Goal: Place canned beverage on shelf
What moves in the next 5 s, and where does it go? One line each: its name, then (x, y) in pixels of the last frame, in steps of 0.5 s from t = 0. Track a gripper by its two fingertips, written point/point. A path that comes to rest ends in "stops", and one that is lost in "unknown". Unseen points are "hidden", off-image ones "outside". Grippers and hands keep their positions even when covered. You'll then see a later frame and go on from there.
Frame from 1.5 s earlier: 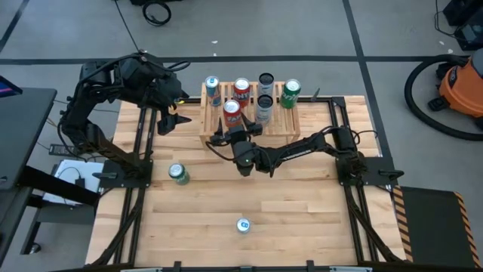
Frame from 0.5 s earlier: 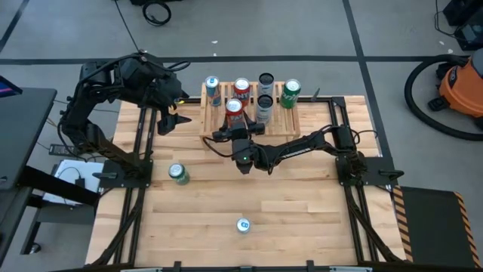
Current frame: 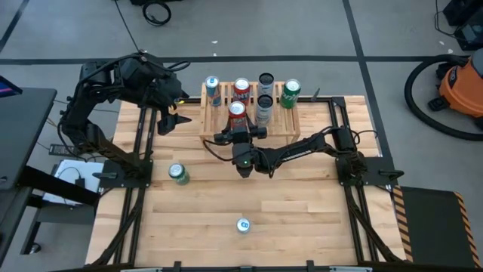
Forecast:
robot's left gripper: (189, 98)/(191, 120) (189, 98)/(191, 120) (189, 98)/(191, 120) (189, 98)/(191, 120) (189, 98)/(191, 120) (189, 98)/(191, 120) (189, 98)/(191, 120) (189, 98)/(191, 120) (189, 98)/(192, 120) (168, 100)/(171, 122) (146, 119)/(149, 139)
robot's right gripper: (231, 116)/(247, 114) (231, 116)/(247, 114) (231, 116)/(247, 114) (231, 116)/(248, 114) (228, 116)/(248, 113) (229, 113)/(250, 110) (225, 113)/(246, 107) (215, 122)/(236, 110) (197, 152)/(215, 132) (185, 180)/(193, 155) (183, 178)/(187, 154)

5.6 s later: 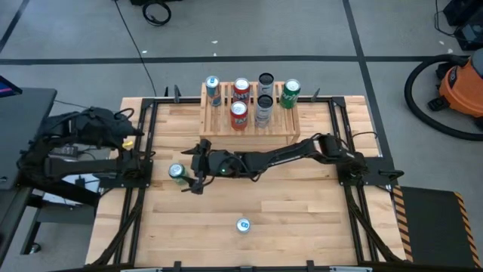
green soda can: (179, 174) (179, 174) (179, 174) (179, 174) (179, 174) (179, 174) (180, 173) (182, 171) (185, 168) (188, 172) (191, 175)
robot's left gripper: (145, 135)/(149, 153) (151, 143)/(154, 160) (160, 146)/(164, 161) stops
robot's right gripper: (177, 175)/(181, 153) (174, 178)/(178, 157) (173, 178)/(178, 158) (174, 181)/(177, 161) (176, 181)/(178, 161) (178, 183)/(177, 164) (178, 179)/(179, 162) (179, 175)/(181, 160) (185, 175)/(187, 160) (192, 182)/(194, 167) (194, 183)/(196, 166)

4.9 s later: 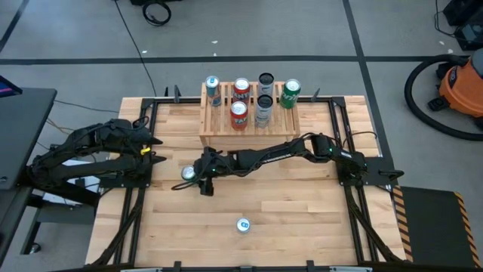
green soda can: (191, 175) (190, 175) (190, 176) (190, 176) (190, 176) (190, 175) (190, 177) (190, 177) (190, 177) (194, 178) (206, 169)
robot's right gripper: (193, 182)/(195, 166) (188, 185)/(190, 165) (184, 184)/(186, 164) (185, 184)/(188, 164) (186, 184)/(188, 164) (186, 182)/(188, 162) (187, 183)/(189, 166) (190, 184)/(192, 167) (190, 183)/(192, 168) (195, 184)/(197, 169) (203, 179)/(206, 163)

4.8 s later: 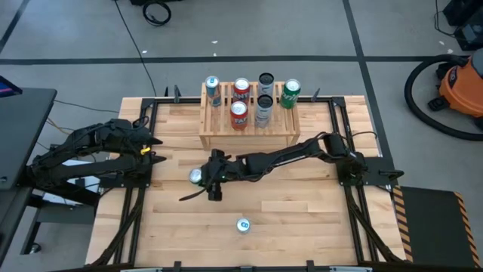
green soda can: (198, 178) (218, 156) (255, 123) (288, 108) (302, 113) (295, 120) (292, 118) stops
robot's right gripper: (199, 184)/(201, 168) (216, 164)/(221, 147) (251, 130)/(260, 112) (283, 115)/(295, 100) (298, 118)/(309, 104) (294, 126)/(303, 114) (291, 119)/(301, 108) (288, 120)/(298, 108) (287, 122)/(298, 108) (289, 118)/(300, 101) (298, 139)/(301, 120)

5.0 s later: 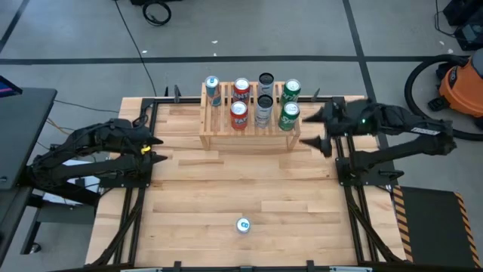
robot's left gripper: (164, 143)/(168, 158) (176, 150)/(178, 164) (187, 154)/(185, 168) (207, 172)/(206, 187) (222, 189)/(217, 206) (230, 196)/(227, 215) (242, 209)/(242, 230) (243, 214)/(244, 235) (248, 217)/(249, 237) (247, 216)/(249, 235) (247, 218)/(248, 231)
robot's right gripper: (298, 139)/(301, 120) (293, 174)/(294, 153) (286, 182)/(288, 161) (284, 184)/(285, 163) stops

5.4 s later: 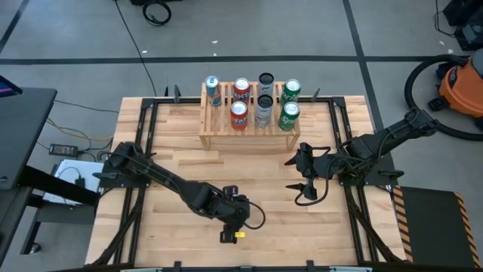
slim blue and silver can: hidden hidden (214, 154) (204, 142) (200, 132) (210, 116) stops
robot's left gripper: (243, 211)/(243, 226) (231, 180)/(233, 195) (217, 148)/(219, 164) (191, 120)/(194, 135) (203, 124)/(205, 138) (212, 109)/(214, 119) (216, 107)/(219, 117) (214, 105)/(218, 116) (215, 102)/(219, 114) (215, 102)/(219, 114) (215, 94)/(219, 106)

